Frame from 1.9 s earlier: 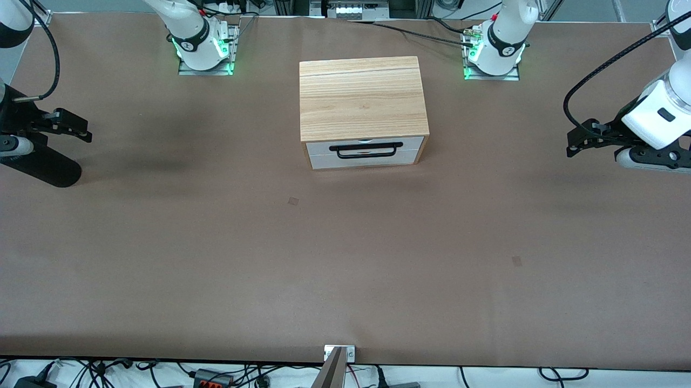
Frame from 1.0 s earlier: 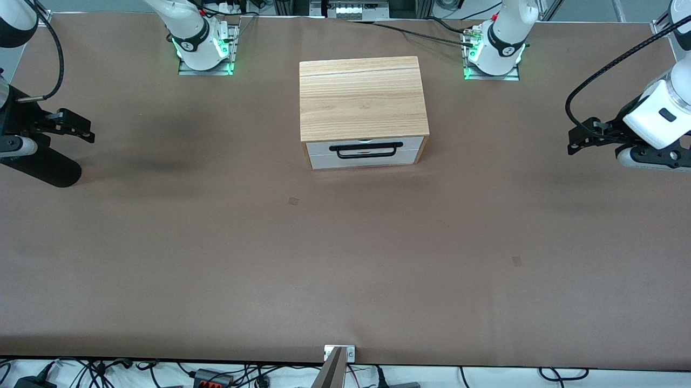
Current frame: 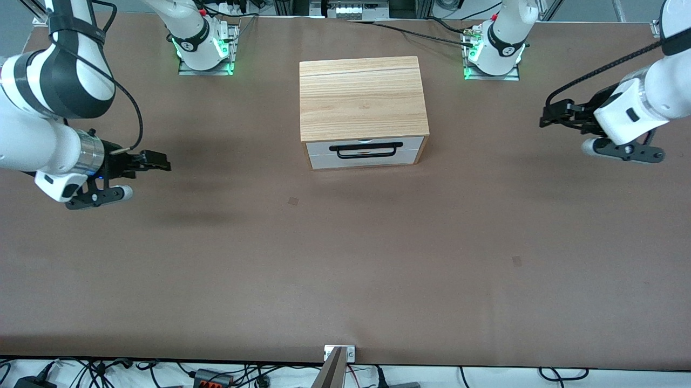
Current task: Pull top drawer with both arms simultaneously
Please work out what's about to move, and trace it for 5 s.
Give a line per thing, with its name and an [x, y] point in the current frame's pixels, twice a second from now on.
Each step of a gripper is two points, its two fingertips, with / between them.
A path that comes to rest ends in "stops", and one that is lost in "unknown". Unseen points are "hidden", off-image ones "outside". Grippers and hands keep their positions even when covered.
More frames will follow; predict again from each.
robot's left gripper: [542, 123]/[579, 130] [501, 133]/[526, 144] [463, 162]/[471, 174] [434, 166]/[431, 178] [404, 154]/[403, 166] [396, 151]/[396, 161] [392, 152]/[392, 157] [388, 149]/[388, 153] [388, 150]/[388, 153] [388, 150]/[388, 153] [389, 160]/[389, 163]
robot's right gripper: [134, 174]/[166, 167] [195, 190]/[217, 188] [260, 205]/[273, 197] [303, 206]/[311, 194] [323, 172]/[323, 158] [333, 167]/[334, 157] [338, 164]/[339, 157] [346, 161]/[346, 154] [346, 158]/[346, 155] [346, 158]/[346, 155] [347, 169]/[347, 166]

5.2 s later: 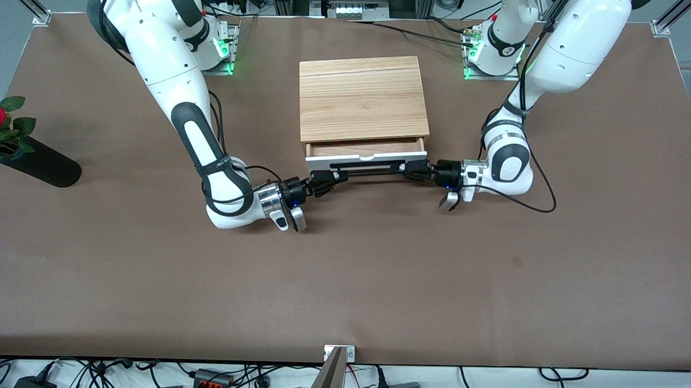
white-front wooden drawer with black handle: [364, 129] [365, 146] stops
robot's left gripper: [390, 168]/[390, 170] [392, 186]/[391, 188] [394, 188]/[394, 190] [401, 188]/[398, 194] [420, 196]/[427, 202] [467, 207]/[493, 214] [520, 188]/[557, 195] [583, 155]/[631, 158] [578, 150]/[622, 151] [576, 141]/[621, 144] [569, 138]/[614, 142]
robot's right gripper: [347, 176]/[347, 174] [347, 195]/[347, 192] [339, 211]/[339, 200] [326, 225]/[328, 219] [292, 237]/[296, 243] [233, 232]/[249, 244] [145, 222]/[172, 235] [101, 205]/[131, 219] [70, 201]/[100, 218] [54, 187]/[86, 200] [43, 151]/[81, 161]

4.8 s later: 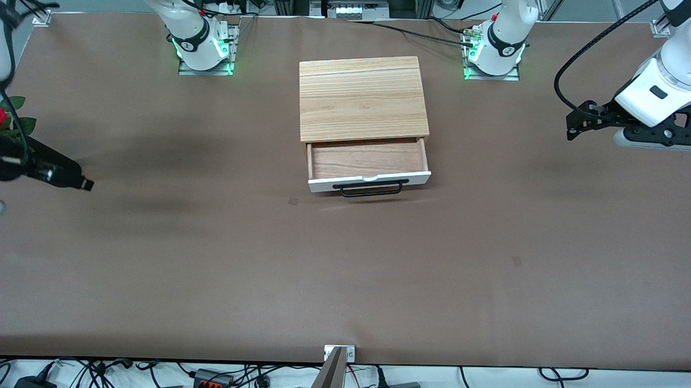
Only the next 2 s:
robot's right gripper: [55, 174]/[89, 184] [49, 128]/[87, 137] [36, 133]/[78, 138] [19, 139]/[67, 132] [25, 138]/[72, 135]

